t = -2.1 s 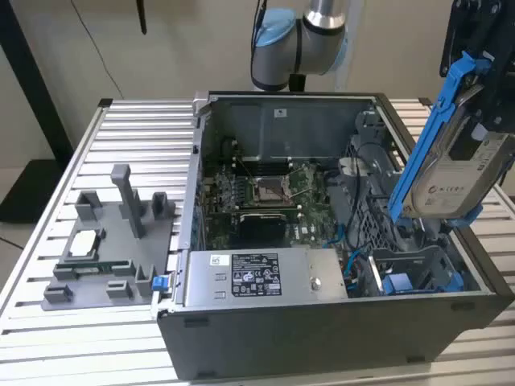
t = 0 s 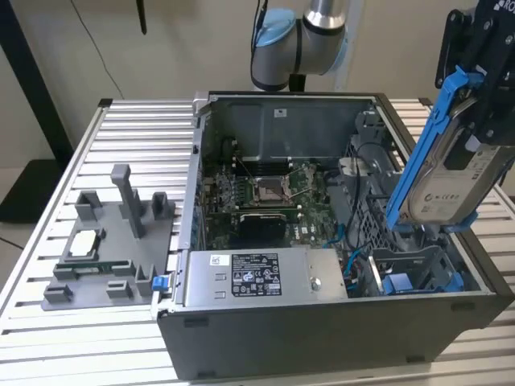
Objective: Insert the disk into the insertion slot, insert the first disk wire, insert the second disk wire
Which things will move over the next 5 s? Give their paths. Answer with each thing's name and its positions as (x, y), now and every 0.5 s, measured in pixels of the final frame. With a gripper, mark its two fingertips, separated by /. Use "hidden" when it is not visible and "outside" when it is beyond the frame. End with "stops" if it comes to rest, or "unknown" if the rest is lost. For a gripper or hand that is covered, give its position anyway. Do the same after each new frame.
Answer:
hard disk in blue caddy: (460, 158) (456, 166) (453, 172) (451, 177) (449, 183) (447, 187) (447, 191) (446, 194) (445, 195) (444, 198) (443, 201)
black Robotiq gripper: (451, 158)/(454, 167) (447, 166)/(450, 175) (445, 172)/(448, 180) (443, 177)/(447, 186) (441, 182)/(445, 191) (440, 186)/(443, 195) (439, 190)/(443, 199) (438, 193)/(442, 202) (438, 194)/(441, 203) (437, 197)/(440, 206) (436, 200)/(439, 209)

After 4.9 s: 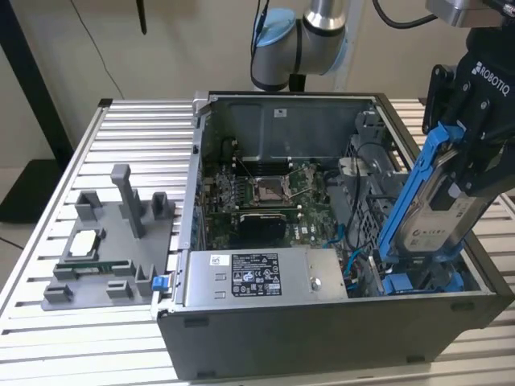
hard disk in blue caddy: (443, 200) (443, 202) (442, 205) (442, 207) (441, 208) (440, 209) (440, 210) (439, 211) (439, 213) (438, 216) (436, 219)
black Robotiq gripper: (436, 199)/(439, 208) (436, 202)/(439, 210) (436, 204)/(439, 213) (435, 206)/(439, 215) (435, 207)/(438, 216) (434, 208)/(437, 217) (433, 209)/(437, 217) (433, 209)/(436, 218) (432, 212)/(435, 221) (431, 214)/(434, 223) (429, 217)/(433, 226)

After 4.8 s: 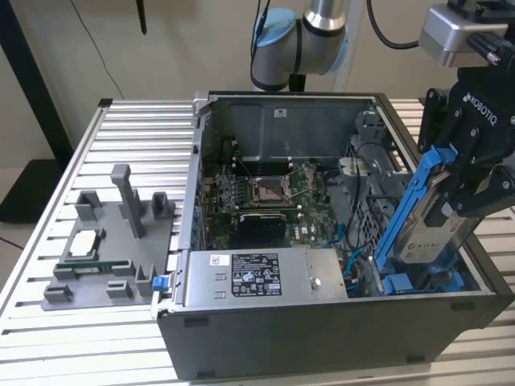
hard disk in blue caddy: (437, 217) (435, 221) (432, 225) (429, 230) (426, 236) (421, 244) (409, 266) (398, 290) stops
black Robotiq gripper: (430, 216)/(434, 224) (428, 219)/(431, 228) (425, 223)/(428, 232) (422, 228)/(425, 236) (420, 229)/(424, 240) (419, 227)/(425, 242) (417, 218)/(429, 240) (416, 206)/(434, 236) (419, 198)/(437, 229) (420, 194)/(438, 225) (419, 193)/(436, 224)

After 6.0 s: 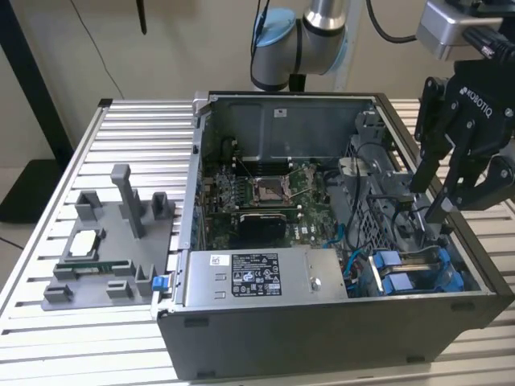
black Robotiq gripper: (416, 191)/(433, 221) (413, 192)/(430, 222) (412, 192)/(429, 223) (412, 193)/(428, 223) (411, 194)/(428, 224) (410, 196)/(427, 226) (408, 199)/(425, 228) (405, 202)/(422, 231) (405, 200)/(422, 229) (408, 195)/(424, 224) (405, 194)/(421, 223)

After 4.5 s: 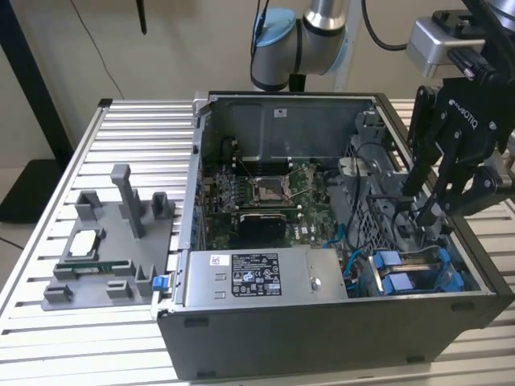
black Robotiq gripper: (408, 195)/(424, 224) (405, 194)/(421, 223) (403, 193)/(418, 222) (401, 192)/(415, 221) (398, 192)/(413, 220) (399, 197)/(409, 216) (401, 203)/(405, 212) (401, 206)/(404, 212) stops

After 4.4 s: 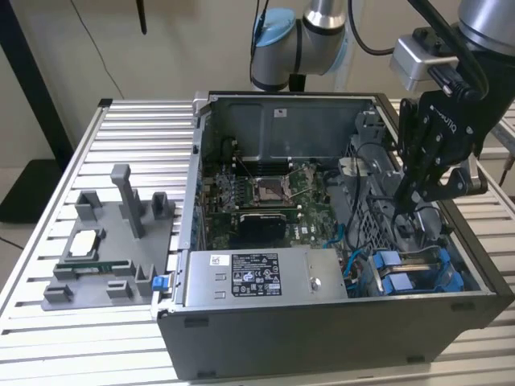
black disk wire: (389, 199) (390, 199) (391, 200) (393, 202) (394, 203) (396, 204) (398, 206) (400, 208) (402, 210) stops
black Robotiq gripper: (402, 207)/(404, 212) (403, 207)/(405, 213) (404, 209)/(407, 215) (406, 212)/(409, 218) (409, 215)/(411, 220) (412, 220)/(414, 226) (415, 227)/(418, 232) (419, 235)/(422, 240) (421, 240)/(424, 246) (423, 246)/(426, 252) (423, 247)/(426, 252)

